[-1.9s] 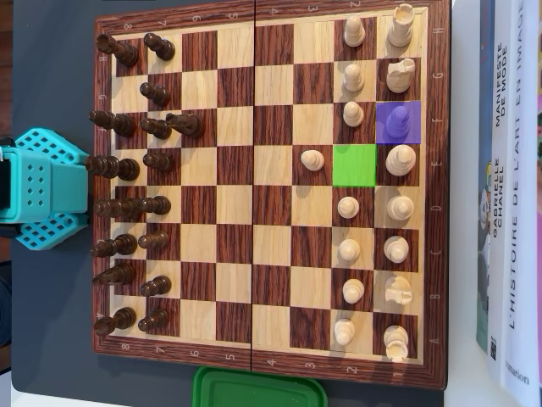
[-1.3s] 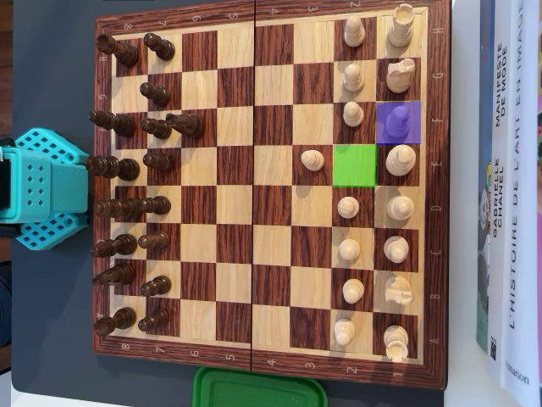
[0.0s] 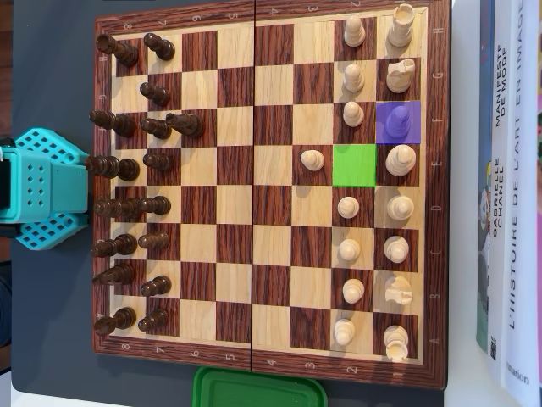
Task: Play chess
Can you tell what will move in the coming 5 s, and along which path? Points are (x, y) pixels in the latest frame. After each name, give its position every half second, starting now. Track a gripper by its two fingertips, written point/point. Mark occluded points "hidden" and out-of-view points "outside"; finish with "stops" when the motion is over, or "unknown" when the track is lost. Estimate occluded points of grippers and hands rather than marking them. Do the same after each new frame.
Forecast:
gripper: outside outside outside outside (162, 114)/(158, 173) (180, 122)/(183, 166) (167, 130)/(172, 172) (259, 132)/(268, 169) (329, 123)/(339, 160) (343, 97)/(356, 135) (364, 74)/(378, 109)

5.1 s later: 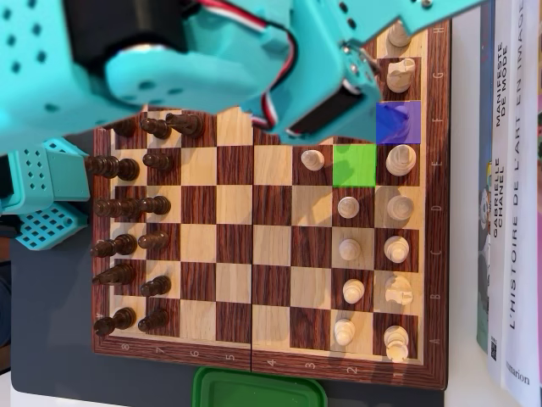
gripper: (371, 72)/(385, 107) (384, 73)/(398, 107) (391, 71)/(405, 106) (392, 72)/(399, 89) (406, 96)/(412, 111) (389, 101)/(394, 116) (389, 102)/(394, 116) (395, 100)/(400, 115) (395, 100)/(399, 114) (394, 100)/(397, 107) (397, 101)/(398, 104)

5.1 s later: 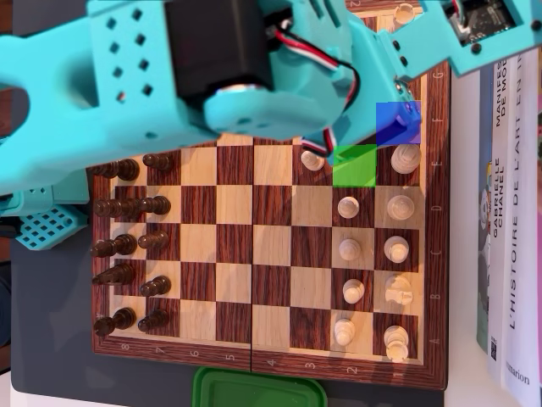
white bishop: hidden hidden (405, 117) (395, 114) (389, 115) (365, 120) (358, 135) (354, 151) (354, 161) stops
gripper: (398, 100)/(399, 103) (399, 100)/(400, 103) (397, 99)/(398, 102) (384, 98)/(385, 100) (384, 98)/(385, 100) (359, 95)/(360, 98) (353, 126)/(354, 128) (343, 134)/(344, 136) (345, 147)/(346, 149) (347, 145)/(347, 147) (347, 140)/(348, 143)

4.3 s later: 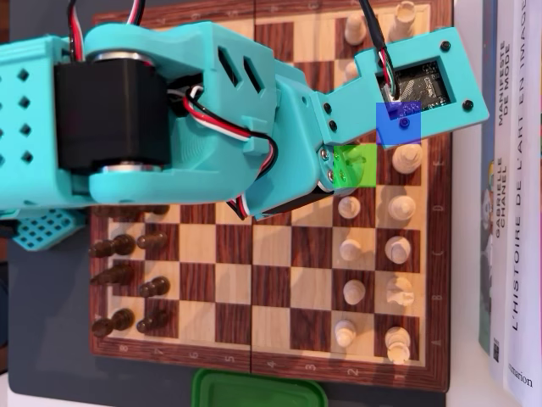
gripper: (347, 145)/(347, 147) (348, 145)/(349, 147) (346, 138)/(347, 140) (348, 138)/(348, 140) (348, 138)/(349, 142) (348, 138)/(352, 151) (346, 135)/(350, 149) (312, 127)/(316, 144) (180, 109)/(182, 132) outside outside

